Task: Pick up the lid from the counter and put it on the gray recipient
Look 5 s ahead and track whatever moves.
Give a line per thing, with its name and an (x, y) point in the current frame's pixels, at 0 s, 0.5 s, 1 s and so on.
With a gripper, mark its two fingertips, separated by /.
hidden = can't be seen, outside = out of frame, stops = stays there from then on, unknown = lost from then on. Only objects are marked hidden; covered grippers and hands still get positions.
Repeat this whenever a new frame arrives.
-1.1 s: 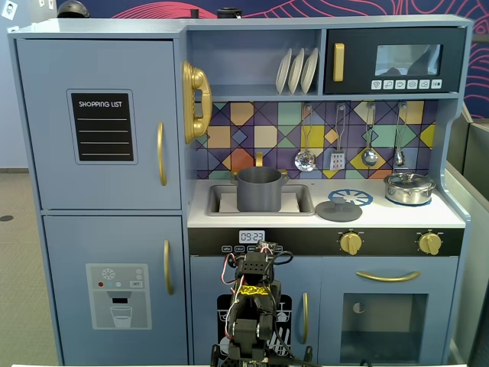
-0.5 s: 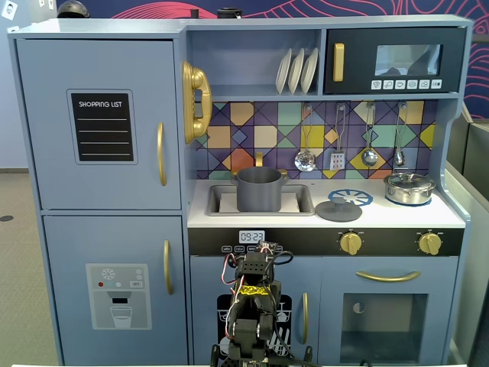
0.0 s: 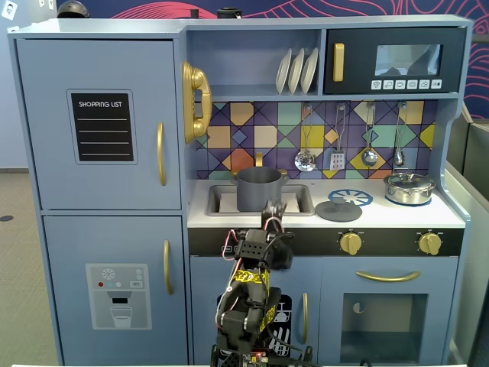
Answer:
gray pot lid: (338, 210) (338, 210) (338, 210) (338, 210) (338, 210) (339, 210) (341, 210) (325, 183) (287, 164) (263, 166) (262, 172)
black robot gripper: (279, 254)/(284, 254) (300, 223)/(316, 220) (313, 212)/(332, 208) (321, 208)/(340, 205) (329, 205)/(348, 202) (334, 203)/(349, 201) (336, 203)/(345, 202) (321, 176)/(328, 176) (284, 158)/(291, 158) (259, 160)/(267, 160) (257, 166)/(265, 166)

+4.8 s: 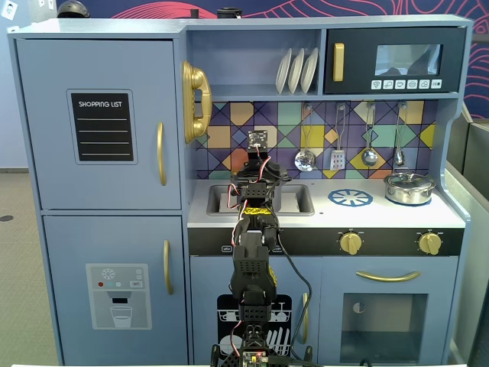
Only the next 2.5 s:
black robot gripper: (258, 164)/(266, 164) (256, 167)/(264, 167) (252, 170)/(269, 168) (250, 171)/(264, 169) (254, 234)/(262, 234) (259, 277)/(264, 277)

